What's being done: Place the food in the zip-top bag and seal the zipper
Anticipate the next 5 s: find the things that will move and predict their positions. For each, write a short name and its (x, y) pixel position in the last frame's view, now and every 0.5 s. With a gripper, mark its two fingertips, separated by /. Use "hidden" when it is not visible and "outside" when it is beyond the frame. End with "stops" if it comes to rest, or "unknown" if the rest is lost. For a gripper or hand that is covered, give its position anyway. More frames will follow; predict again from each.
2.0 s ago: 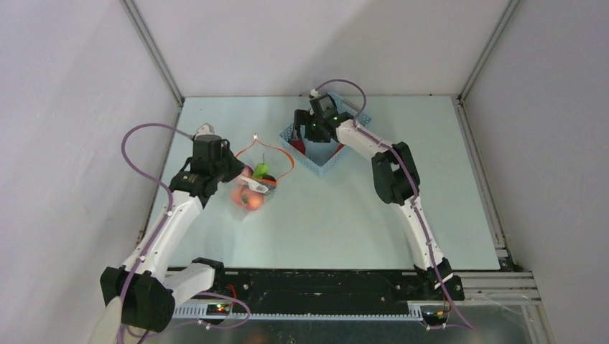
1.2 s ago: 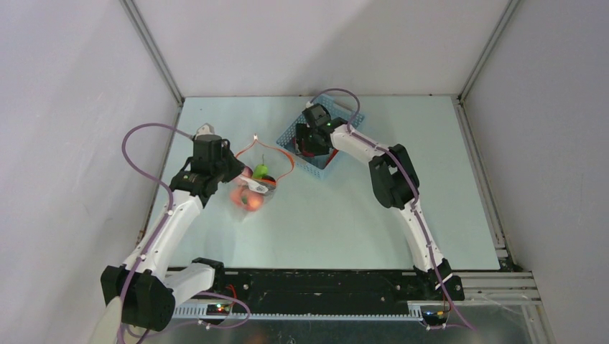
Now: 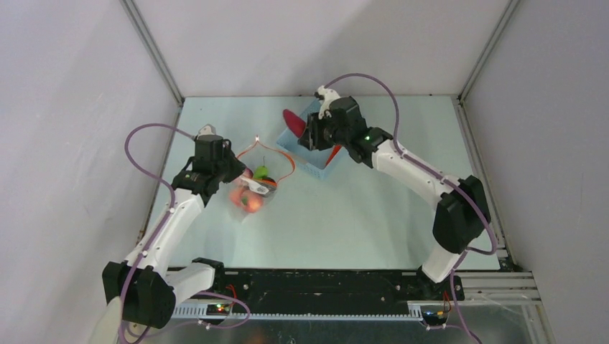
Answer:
blue plastic basket: (321, 135) (321, 135) (321, 135) (321, 136) (321, 136) (322, 137) (322, 138) (323, 139) (327, 141) (332, 142) (336, 144)
purple sweet potato: (296, 124) (269, 159) (269, 171) stops
orange carrot: (332, 156) (333, 154) hidden hidden hidden hidden hidden (334, 161) (338, 162) (343, 163) (348, 165)
right gripper: (304, 132)/(301, 143) (279, 160)/(283, 174) (269, 162)/(286, 179) (277, 158)/(294, 171) (285, 154)/(302, 163) (294, 150)/(310, 155) (303, 147)/(318, 147) (311, 144)/(325, 141) (315, 145)/(330, 142) (320, 146)/(334, 143) (324, 147)/(339, 143)

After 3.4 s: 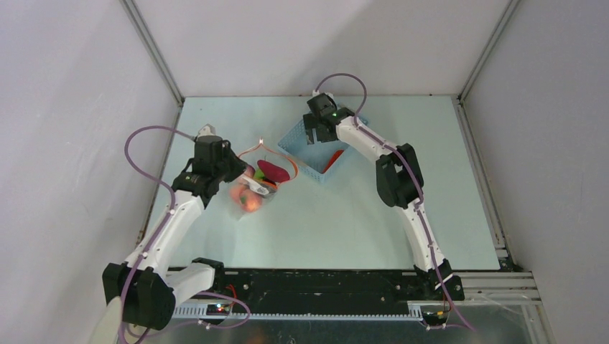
blue plastic basket: (323, 139) (327, 140) (331, 142) (335, 144) (340, 146) (344, 147) (348, 149) (352, 151) (357, 152) (361, 154) (365, 156)
orange carrot: (333, 161) (338, 162) (343, 163) (347, 165) (352, 166) (357, 167) (362, 169) (367, 170) (371, 171) (376, 173) (381, 174)
right gripper: (310, 143)/(324, 141) (315, 145)/(329, 142) (319, 146)/(334, 142) (324, 147)/(338, 143) (328, 148)/(343, 144) (333, 149)/(348, 145) (337, 151)/(352, 146) (342, 152)/(357, 147) (346, 153)/(361, 148) (351, 154)/(366, 149) (355, 155)/(371, 150)

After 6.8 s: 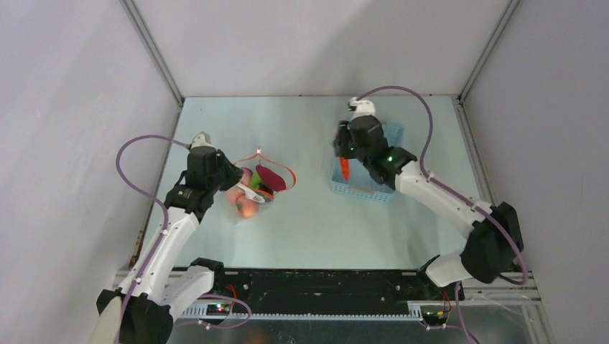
clear zip-top bag with orange zipper: (257, 185) (264, 188) (264, 186) (265, 193) (268, 190) (269, 188) (270, 187) (293, 182) (299, 196) (300, 204) (298, 201)
purple sweet potato: (270, 178) (280, 184) (280, 184) (284, 189) (283, 187) (283, 184) (279, 186) (289, 177) (285, 194) (282, 203) (277, 203)
orange carrot: (344, 166) (268, 165) (260, 174) (267, 185) (265, 190) (265, 190) (267, 191) (290, 186) (291, 200) (290, 209) (290, 212)
green toy vegetable: (255, 181) (264, 184) (261, 186) (266, 194) hidden (268, 182) (267, 185) hidden (303, 212) (302, 211) (293, 197)
pink peach: (247, 207) (253, 210) (252, 208) (256, 215) (260, 213) (259, 211) (263, 214) (313, 200) (311, 217) (307, 228) (307, 226)
orange round fruit: (236, 195) (246, 199) (246, 198) (247, 205) (250, 202) (248, 200) (254, 202) hidden (288, 226) stops
purple onion: (245, 177) (253, 180) (250, 182) (252, 186) (256, 180) (258, 179) (258, 181) hidden (278, 207) (277, 207) (270, 206)
dark round fruit: (265, 194) (271, 197) (269, 198) (273, 205) (277, 199) (278, 199) (281, 201) (303, 183) (309, 193) (311, 201) (307, 201)
left gripper: (244, 173)/(242, 177) (250, 173)/(248, 177) (248, 172)/(246, 176) (249, 176)/(247, 179) (254, 174)/(252, 177) (254, 171)/(252, 175) (259, 173)/(257, 177) (278, 174)/(276, 179) (296, 180)/(290, 190) (297, 183)/(287, 199) (276, 169)/(261, 194)
right gripper: (339, 155)/(349, 158) (262, 166)/(273, 175) (256, 175)/(268, 181) (267, 188)/(278, 196) (273, 194)/(286, 197) (296, 176)/(304, 179) (292, 179)/(297, 184) (282, 165)/(288, 169) (300, 175)/(304, 177) (306, 185)/(309, 185) (307, 178)/(311, 178)

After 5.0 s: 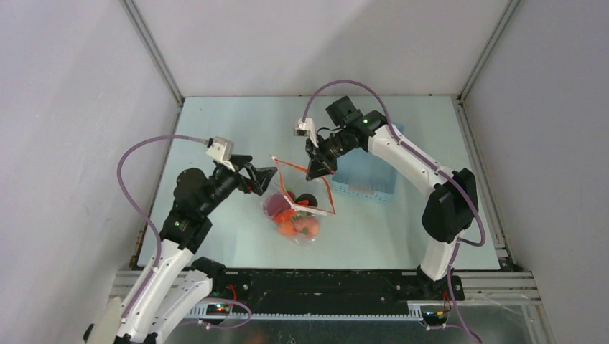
clear zip-top bag with orange zipper: (298, 201) (298, 200) (297, 203) (298, 207) (298, 207) (298, 206) (297, 205) (298, 207) (301, 208) (299, 213) (296, 216)
purple sweet potato: (277, 203) (278, 203) (277, 205) (278, 210) (283, 214) (288, 217) (286, 218) (286, 218) (285, 218) (289, 224) (288, 229)
orange carrot: (290, 212) (290, 211) (290, 215) (291, 220) (293, 225) (296, 228) (294, 228) (295, 228) (294, 228) (300, 231) (300, 234)
green toy vegetable: (293, 198) (292, 195) (292, 199) hidden hidden (285, 203) (281, 203) (282, 203) (283, 202) (282, 210) (278, 216)
orange round fruit: (287, 228) (288, 228) (288, 229) (290, 231) (294, 234) (298, 235) (296, 234) (295, 233) (296, 230) (299, 236) (298, 239)
purple onion: (270, 206) (272, 206) (272, 208) (271, 211) (272, 215) (272, 221) (269, 221) (269, 221) (270, 220) (272, 230) (270, 236)
left gripper: (277, 169)/(262, 194) (269, 172)/(251, 191) (267, 169)/(265, 185) (274, 176)/(274, 182) (278, 181)/(277, 185) (280, 185)/(278, 188) (275, 186)/(273, 190) (276, 188)/(274, 192) (279, 193)/(278, 196) (284, 196)/(282, 200) (283, 198)/(281, 202)
right gripper: (307, 178)/(311, 178) (305, 181)/(309, 180) (301, 184)/(305, 183) (301, 187)/(305, 186) (309, 182)/(314, 181) (315, 179)/(324, 179) (296, 193)/(320, 202) (275, 181)/(296, 189) (272, 187)/(284, 189) (273, 190)/(281, 192) (277, 191)/(283, 192)

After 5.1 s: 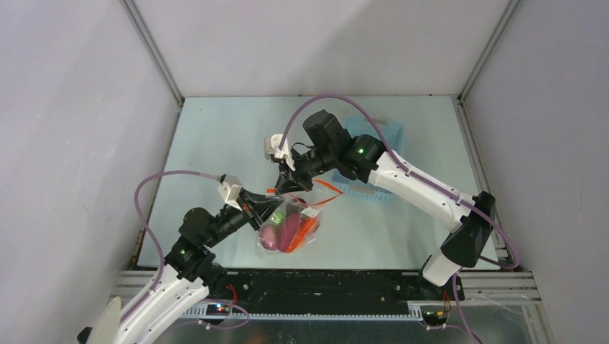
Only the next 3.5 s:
clear zip-top bag with orange zipper: (296, 217) (290, 217) (285, 208) (284, 205) (261, 193) (223, 183) stops
purple sweet potato: (288, 230) (285, 228) (278, 219) (273, 219) (258, 205) (215, 191) stops
orange carrot: (300, 235) (297, 232) (291, 224) (287, 224) (270, 206) (228, 186) (225, 186) (223, 186)
green toy vegetable: (278, 217) (274, 215) (271, 204) (268, 202) (245, 203) (221, 178) stops
pink peach: (309, 224) (306, 223) (305, 215) (304, 216) (280, 201) (244, 178) stops
orange round fruit: (298, 239) (295, 237) (291, 229) (288, 228) (274, 219) (242, 194) stops
purple onion: (269, 237) (266, 235) (262, 221) (259, 219) (247, 221) (220, 209) stops
left gripper: (283, 199)/(281, 202) (278, 199)/(276, 201) (265, 190)/(263, 194) (259, 188)/(257, 192) (236, 172)/(239, 178) (183, 150)/(160, 188) (189, 139)/(191, 172) (196, 129)/(222, 157)
right gripper: (278, 191)/(284, 192) (290, 194)/(295, 195) (317, 189)/(322, 191) (334, 189)/(338, 191) (370, 181)/(388, 179) (416, 175)/(432, 186) (421, 182)/(436, 194) (426, 189)/(440, 202)

